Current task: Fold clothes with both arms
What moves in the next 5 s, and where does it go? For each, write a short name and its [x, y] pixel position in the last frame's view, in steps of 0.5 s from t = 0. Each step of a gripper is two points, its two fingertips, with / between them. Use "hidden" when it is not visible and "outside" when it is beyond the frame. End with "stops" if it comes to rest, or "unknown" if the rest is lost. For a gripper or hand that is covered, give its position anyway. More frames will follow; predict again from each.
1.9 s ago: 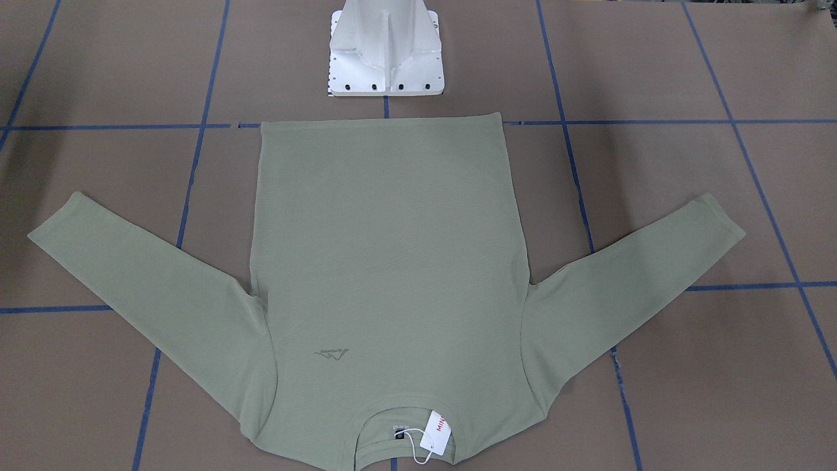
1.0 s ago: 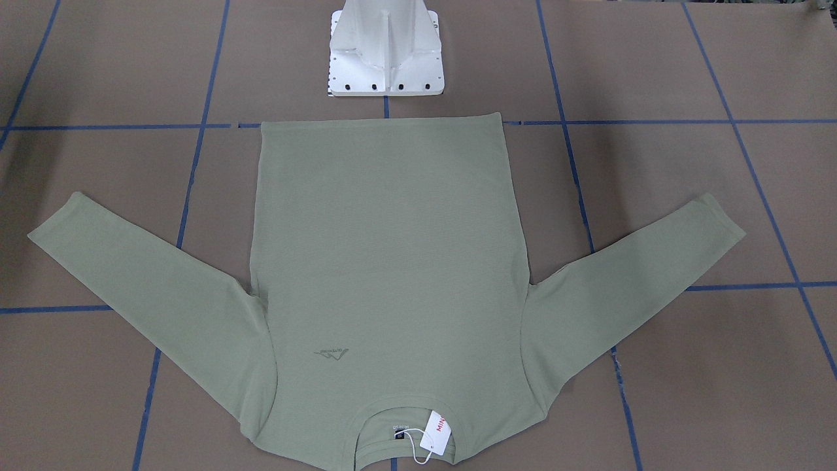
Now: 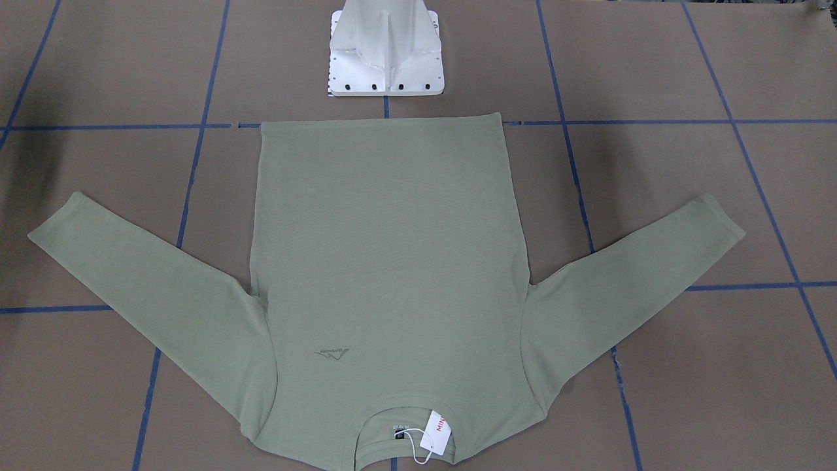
sage green long-sleeve shirt: [388, 290] [388, 290] [388, 290] [388, 290] [388, 290] [388, 290] [388, 290] [387, 290] [388, 290] [396, 291] [406, 293]
robot's right gripper: outside [8, 212]/outside [57, 213]/[9, 221] [66, 211]/[19, 218] [69, 211]/[22, 217] [79, 210]/[33, 217] [76, 212]/[44, 217] [70, 213]/[59, 215] [68, 212]/[63, 213] [77, 216]/[75, 217] [132, 244]/[129, 245]

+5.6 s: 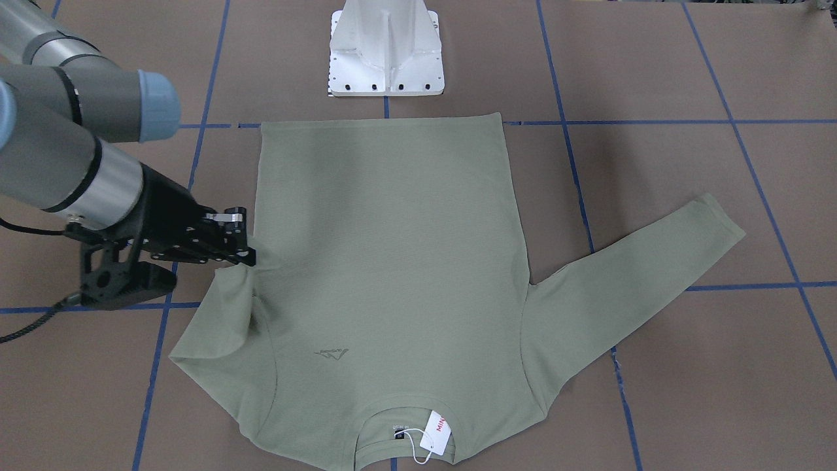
robot's left gripper: outside outside outside outside outside outside outside [803, 243]/[761, 243] [756, 219]/[720, 225] [746, 215]/[711, 225] [747, 214]/[712, 225]
robot's right gripper: [256, 259]/[253, 260] [424, 247]/[421, 249] [483, 239]/[481, 241] [503, 237]/[500, 238] [518, 228]/[512, 231] [541, 210]/[508, 228] [527, 209]/[478, 226] [405, 220]/[350, 226] [254, 230]/[194, 235] [200, 220]/[139, 228] [196, 214]/[136, 222]

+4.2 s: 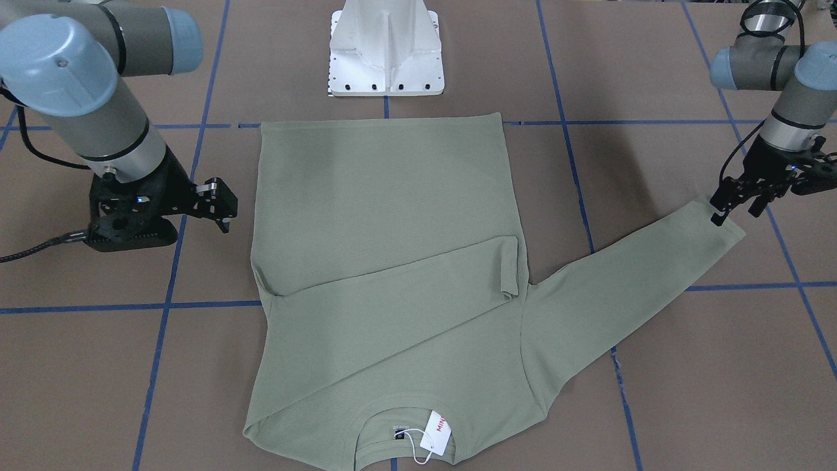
sage green long-sleeve shirt: [433, 290] [433, 290] [433, 290] [433, 290] [433, 290] [432, 290] [430, 290] [425, 291] [414, 292] [404, 294] [398, 294]
robot's left gripper: [751, 216]/[715, 224] [746, 215]/[711, 225] [746, 214]/[712, 225] [741, 214]/[709, 224] [731, 216]/[707, 224] [720, 219]/[709, 223] [707, 209]/[706, 210] [660, 213]/[659, 214] [590, 254]/[589, 254] [490, 283]/[489, 284] [348, 247]/[347, 247]
robot's right gripper: [225, 228]/[164, 234] [198, 217]/[137, 225] [196, 213]/[135, 222] [197, 212]/[136, 220] [197, 211]/[136, 220] [196, 211]/[135, 219] [193, 210]/[132, 218] [170, 209]/[109, 215] [118, 206]/[57, 210] [99, 203]/[39, 206] [98, 203]/[38, 206]

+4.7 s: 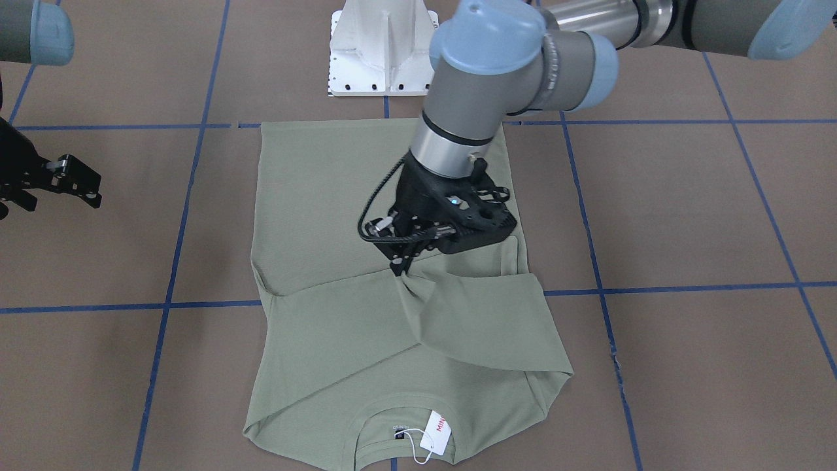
robot's left gripper: [405, 272]/[404, 273] [332, 245]/[330, 246] [303, 239]/[301, 240] [282, 224]/[243, 230] [335, 230]/[285, 234] [438, 215]/[390, 213] [516, 179]/[467, 174] [529, 171]/[480, 165] stops
robot's right gripper: [98, 203]/[38, 206] [98, 203]/[38, 207] [100, 205]/[40, 208] [103, 205]/[44, 208] [128, 205]/[71, 209] [208, 185]/[156, 187] [275, 153]/[230, 153] [287, 139]/[246, 138] [281, 135]/[241, 133] [284, 131]/[246, 130] [283, 131]/[250, 130]

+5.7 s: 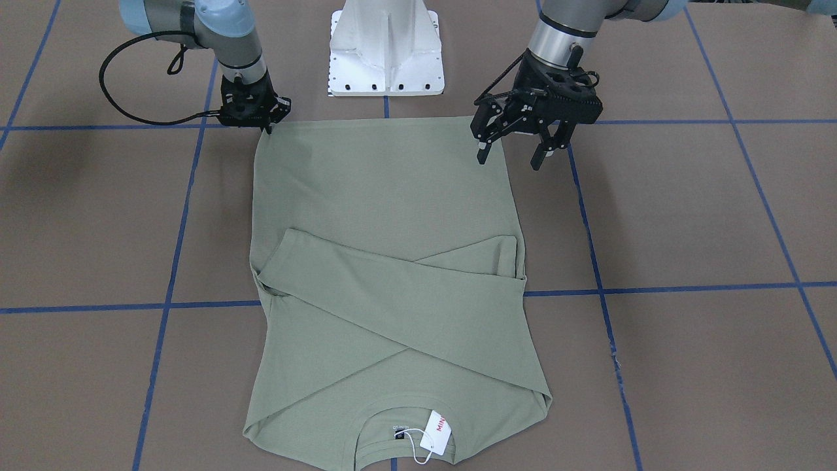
sage green long-sleeve shirt: [395, 294] [395, 294] [395, 293] [395, 293] [395, 293] [395, 293] [395, 293] [395, 291] [396, 286] [396, 281] [393, 246]
robot's left gripper: [532, 169]/[482, 163] [538, 170]/[490, 166] [530, 152]/[489, 156] [507, 125]/[471, 134] [510, 125]/[476, 135] [504, 118]/[473, 127] [501, 120]/[476, 127] [494, 124]/[483, 127] [489, 122]/[488, 122] [496, 98]/[494, 99] [491, 63]/[490, 63]
robot's right gripper: [268, 131]/[266, 131] [274, 124]/[272, 124] [281, 110]/[279, 110] [281, 112]/[278, 112] [282, 112]/[279, 112] [282, 113]/[279, 113] [281, 114]/[278, 114] [280, 115]/[277, 115] [279, 115]/[277, 115] [275, 110]/[273, 110] [265, 75]/[263, 75]

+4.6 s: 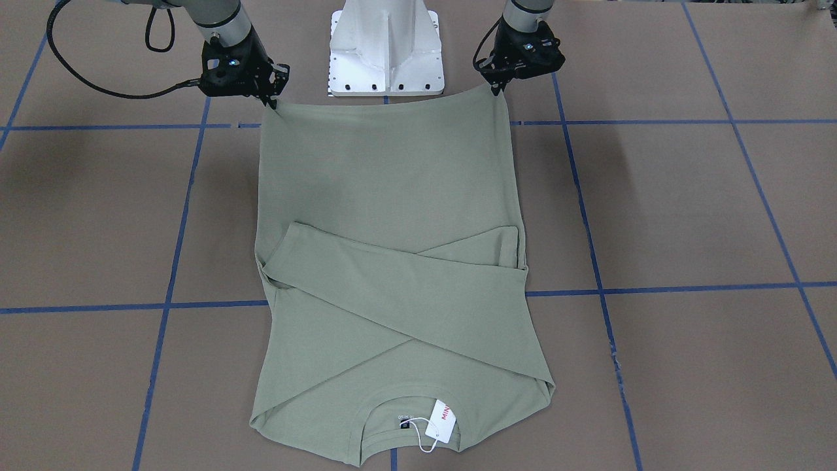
sage green long-sleeve shirt: [396, 280] [392, 239] [388, 198] [390, 215] [392, 232] [395, 247] [399, 263] [398, 266] stops
robot's left gripper: [497, 93]/[495, 94] [489, 53]/[488, 53] [477, 15]/[475, 15] [487, 40]/[485, 40] [509, 91]/[507, 92] [520, 149]/[518, 150] [528, 223]/[526, 223] [544, 268]/[542, 269] [549, 279]/[547, 280] [549, 286]/[547, 287] [551, 289]/[549, 290]
robot's right gripper: [274, 106]/[271, 107] [263, 66]/[261, 66] [257, 37]/[255, 37] [261, 63]/[259, 63] [264, 115]/[262, 115] [259, 174]/[257, 174] [258, 224]/[255, 224] [258, 269]/[255, 269] [257, 291]/[255, 291] [255, 305]/[253, 304] [257, 316]/[254, 315]

